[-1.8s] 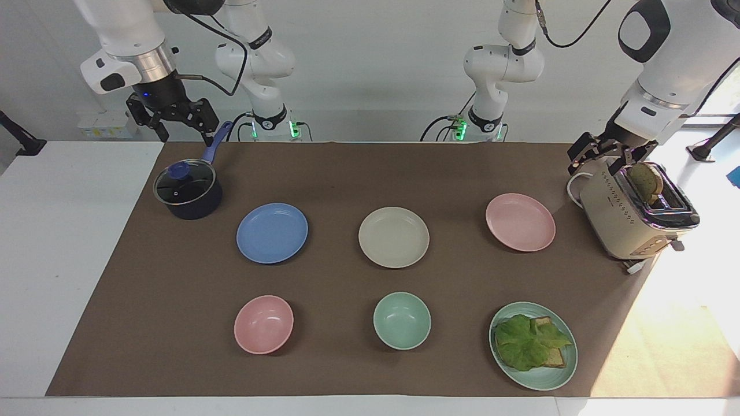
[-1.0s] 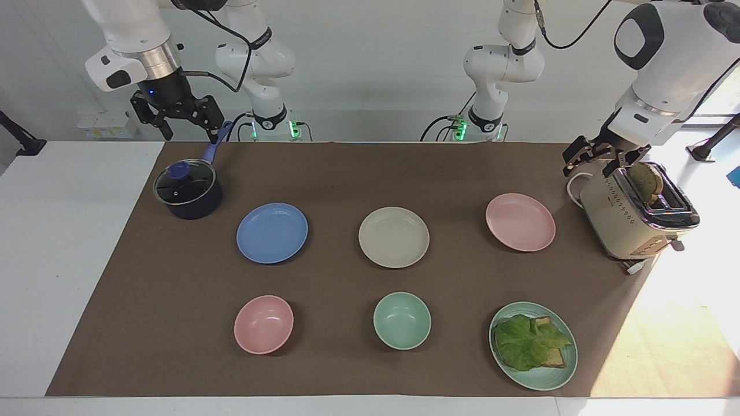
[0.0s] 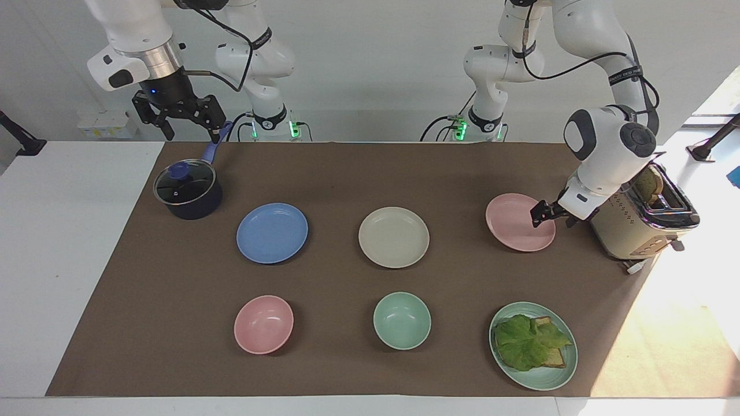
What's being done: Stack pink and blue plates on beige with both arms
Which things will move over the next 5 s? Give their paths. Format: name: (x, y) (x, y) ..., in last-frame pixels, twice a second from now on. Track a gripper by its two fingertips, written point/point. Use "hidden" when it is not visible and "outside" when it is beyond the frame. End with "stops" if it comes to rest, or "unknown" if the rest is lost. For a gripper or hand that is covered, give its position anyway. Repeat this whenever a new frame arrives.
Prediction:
pink plate: (520, 222) (520, 222) (520, 222) (517, 222) (517, 222) (518, 216) (488, 209) (427, 214) (398, 226) (394, 235) (394, 235)
robot's left gripper: (536, 225)/(567, 224) (531, 227)/(560, 225) (532, 224)/(553, 223) (537, 223)/(556, 222) (538, 223)/(551, 222) (548, 215)/(549, 215) (537, 200)/(538, 200) (451, 203)/(453, 203) (425, 222)/(431, 221) (448, 226)/(478, 223) (550, 186)/(589, 187)
robot's right gripper: (173, 137)/(215, 140) (172, 137)/(215, 141) (172, 137)/(214, 141) (171, 137)/(214, 141) (170, 138)/(213, 141) (170, 138)/(212, 141) (171, 138)/(213, 142) (173, 139)/(215, 142) (178, 140)/(221, 143) (176, 142)/(218, 144) (186, 171)/(224, 174)

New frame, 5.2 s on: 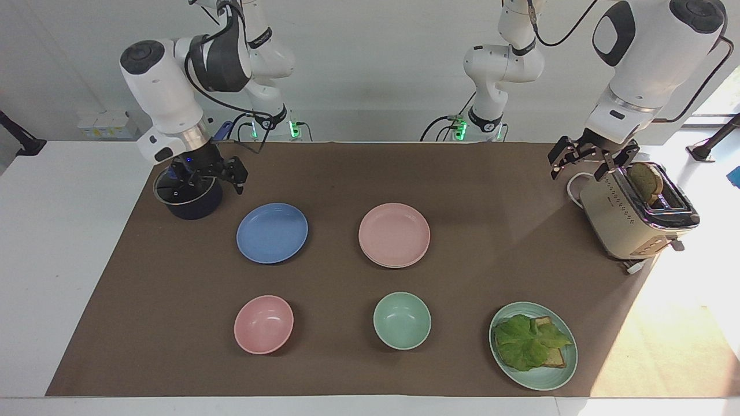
blue plate: (272, 232) (272, 232) (272, 232) (274, 232) (292, 229) (338, 223) (389, 227) (394, 231) stops
robot's left gripper: (556, 177)/(596, 178) (571, 178)/(611, 178) (574, 182)/(614, 182) stops
robot's right gripper: (202, 188)/(237, 190) (214, 218)/(244, 216) (225, 233)/(249, 232) (240, 234)/(247, 234) (249, 226)/(250, 226) (305, 221)/(306, 221) (355, 223)/(356, 223) (358, 227)/(365, 227) (325, 224)/(356, 224) (236, 193)/(272, 197) (180, 148)/(221, 153)

